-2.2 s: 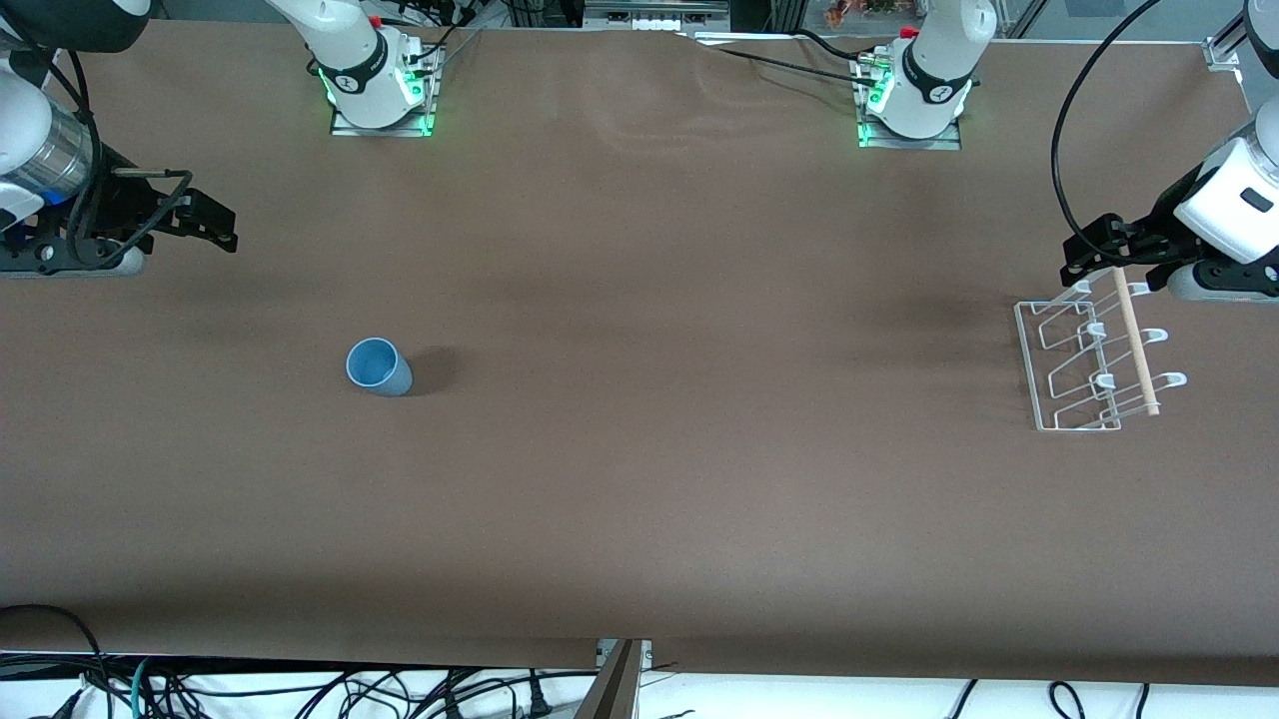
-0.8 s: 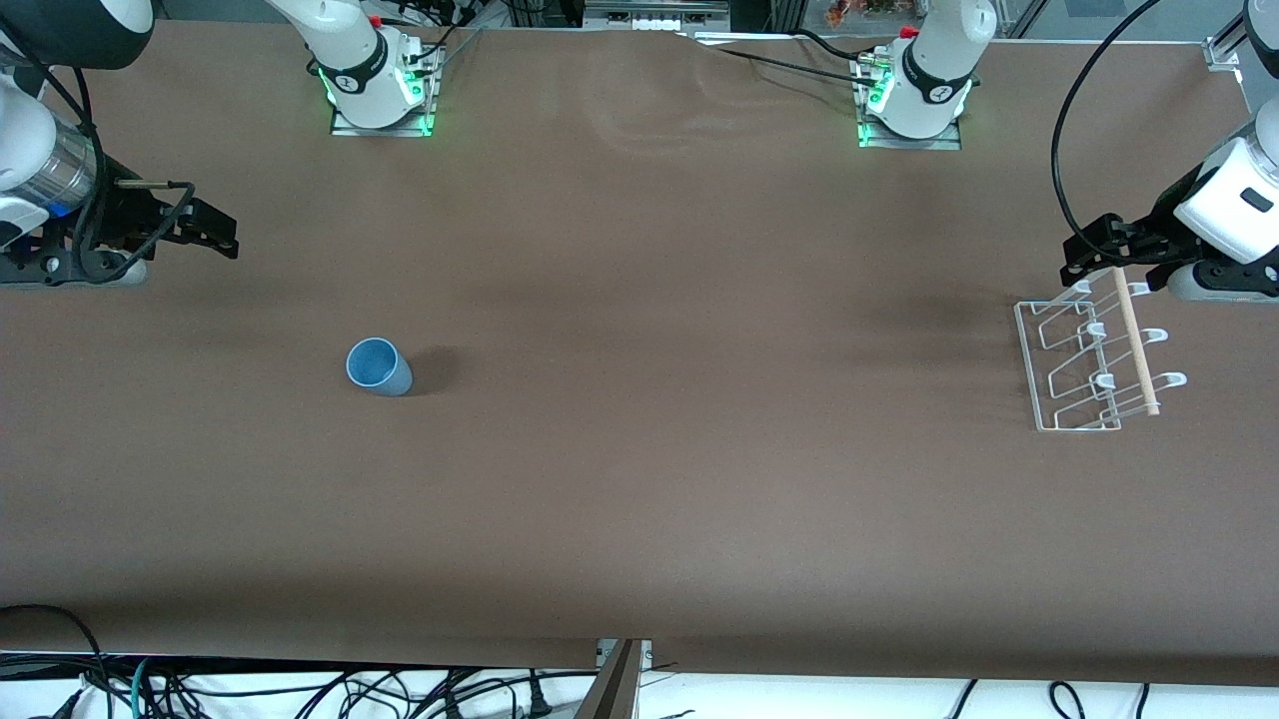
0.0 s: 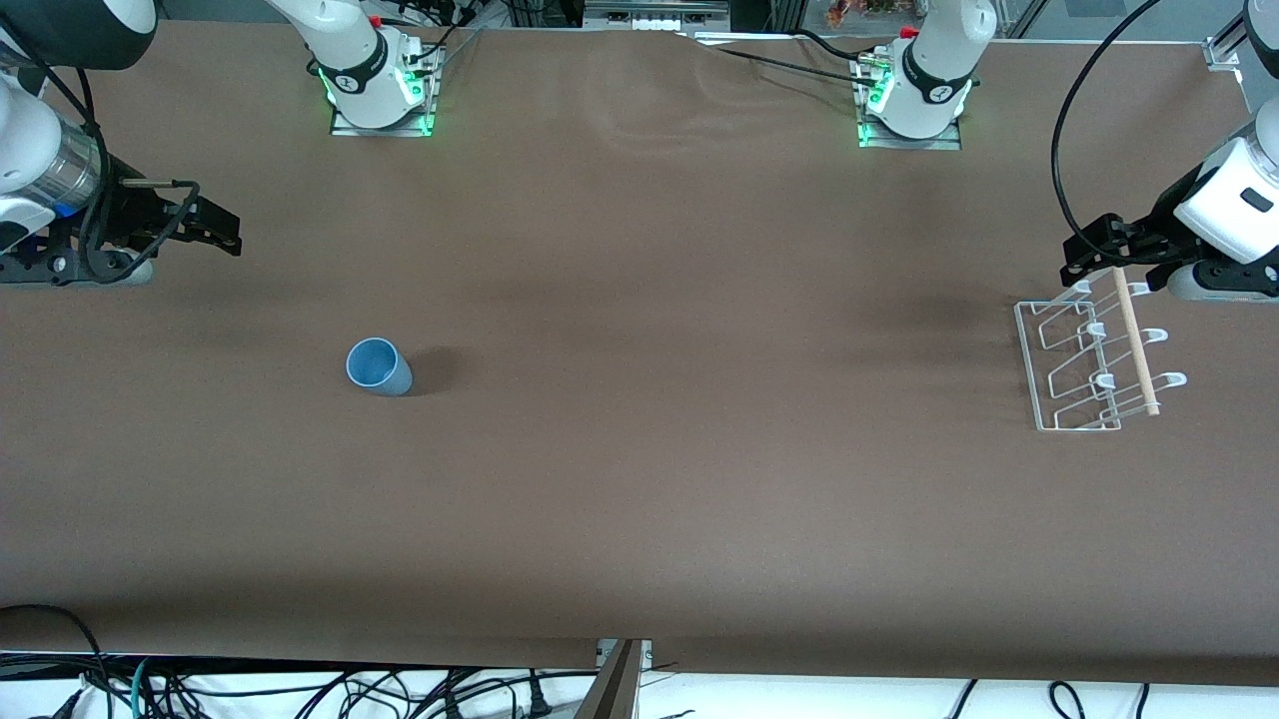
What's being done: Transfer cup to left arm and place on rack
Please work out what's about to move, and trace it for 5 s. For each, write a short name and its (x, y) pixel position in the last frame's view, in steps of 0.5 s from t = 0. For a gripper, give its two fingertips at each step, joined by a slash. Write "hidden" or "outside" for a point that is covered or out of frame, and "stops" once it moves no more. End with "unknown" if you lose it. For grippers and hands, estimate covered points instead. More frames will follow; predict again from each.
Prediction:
blue cup: (378, 367) (378, 367) (378, 367) (378, 367) (378, 367) (398, 365) (429, 361) (540, 359) (657, 348) (696, 324) (734, 299)
robot's left gripper: (1065, 279)/(1144, 283) (1065, 279)/(1144, 283) (1065, 279)/(1144, 283) (1065, 279)/(1144, 283) (1065, 279)/(1145, 283) (1065, 279)/(1144, 283) (1059, 280)/(1137, 283) (996, 275)/(1066, 283) (956, 287)/(1010, 320) (919, 297)/(947, 357) (864, 297)/(874, 367)
robot's right gripper: (160, 250)/(235, 249) (216, 295)/(284, 290) (282, 351)/(341, 344) (315, 363)/(370, 355) (343, 363)/(375, 357) (363, 361)/(366, 361) (404, 361)/(407, 361) (519, 351)/(522, 352) (640, 337)/(642, 338) (686, 314)/(688, 315) (719, 283)/(721, 285)

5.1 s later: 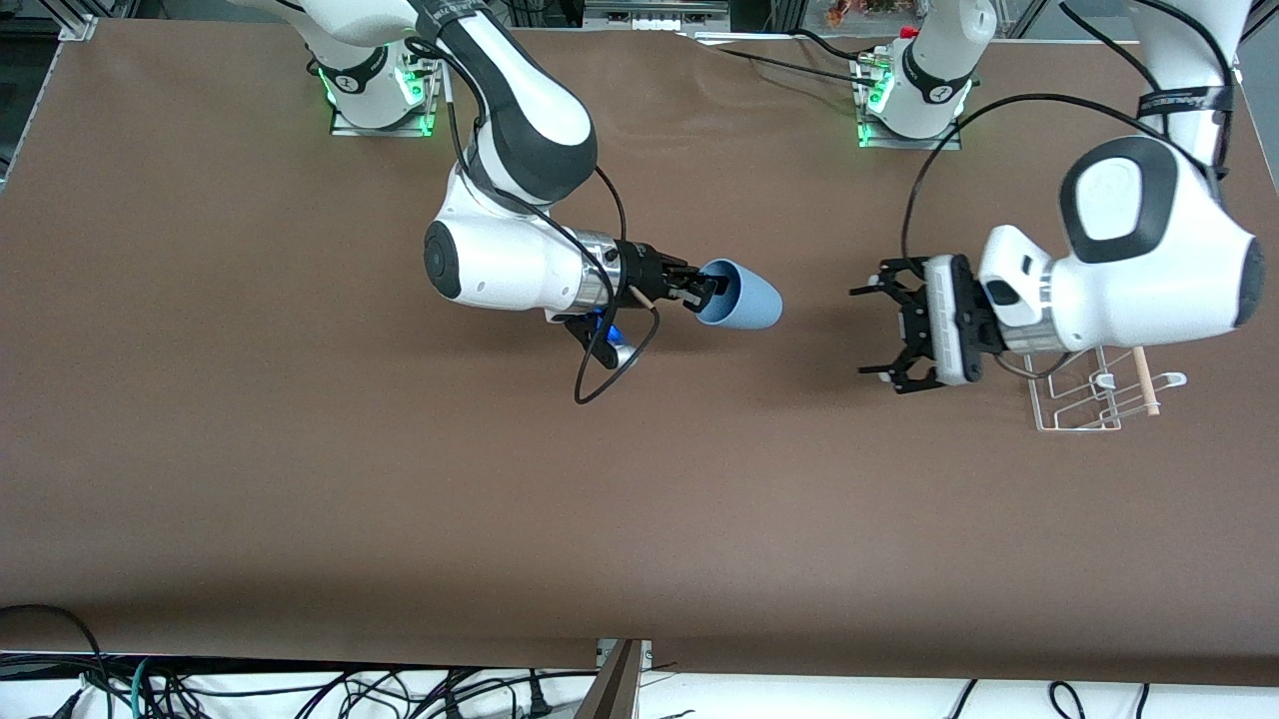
blue cup: (739, 296) (743, 296) (743, 296) (743, 296) (752, 297) (805, 296) (881, 293) (919, 292) hidden hidden hidden
robot's left gripper: (852, 296)/(860, 367) (792, 273)/(790, 344) (745, 271)/(743, 338) (732, 278)/(728, 330) (738, 282)/(735, 335) (798, 279)/(794, 332) (885, 275)/(878, 326) (987, 257)/(988, 307) (1082, 244)/(1098, 293) (1106, 228)/(1128, 272) (1111, 236)/(1127, 278)
robot's right gripper: (720, 283)/(723, 284) (723, 282)/(725, 284) (723, 282)/(726, 284) (725, 282)/(728, 284) (700, 282)/(727, 302) (596, 282)/(639, 312) (399, 270)/(444, 292) (243, 281)/(293, 306) (207, 284)/(268, 300) (194, 269)/(262, 274) (188, 268)/(257, 271)

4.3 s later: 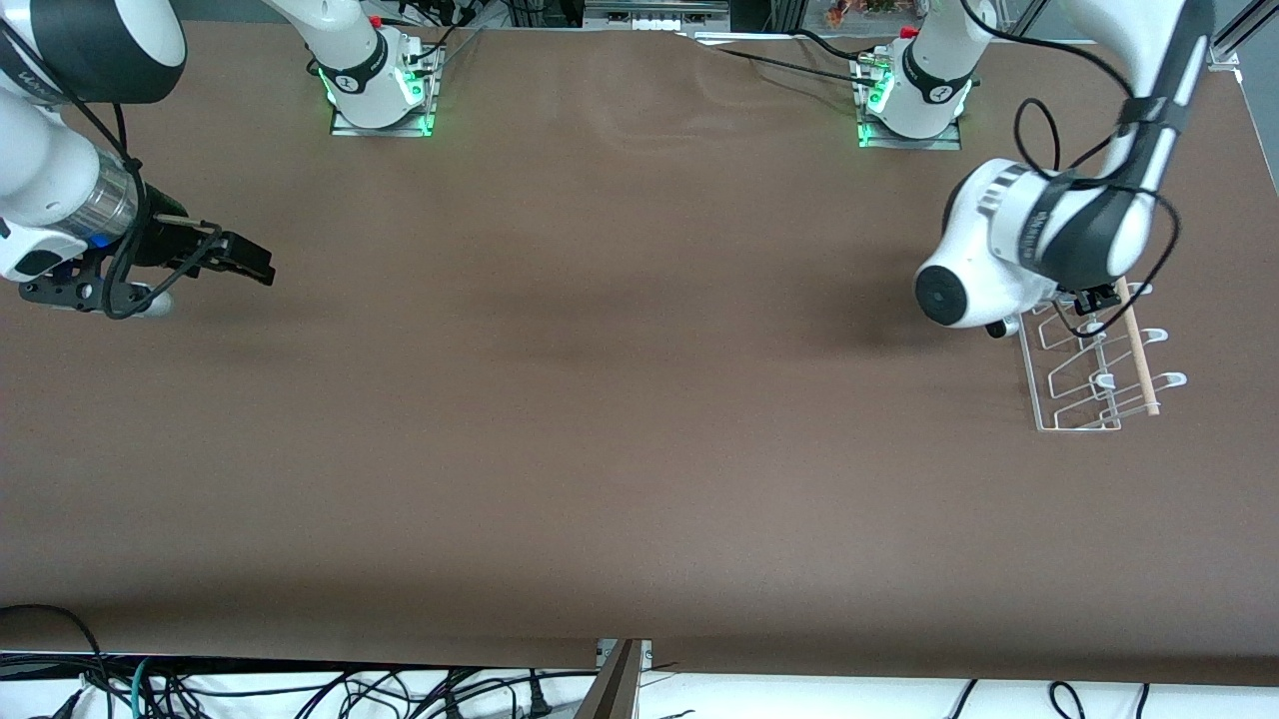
blue cup: hidden hidden hidden (1100, 260) (1090, 267) (1081, 274) (1071, 285) (1060, 296) (1049, 308) (1049, 308) hidden
robot's left gripper: (1097, 230)/(1119, 275) (1111, 232)/(1130, 274) (1117, 242)/(1132, 283) (1113, 249)/(1126, 291) (1109, 255)/(1118, 296) (1096, 264)/(1103, 303) (1094, 260)/(1103, 308) (1081, 249)/(1101, 295) (1042, 249)/(1091, 285) (989, 263)/(1056, 281) (959, 276)/(1031, 284)
robot's right gripper: (200, 271)/(267, 279) (188, 269)/(257, 273) (191, 266)/(260, 268) (176, 267)/(249, 262) (159, 281)/(236, 274) stops

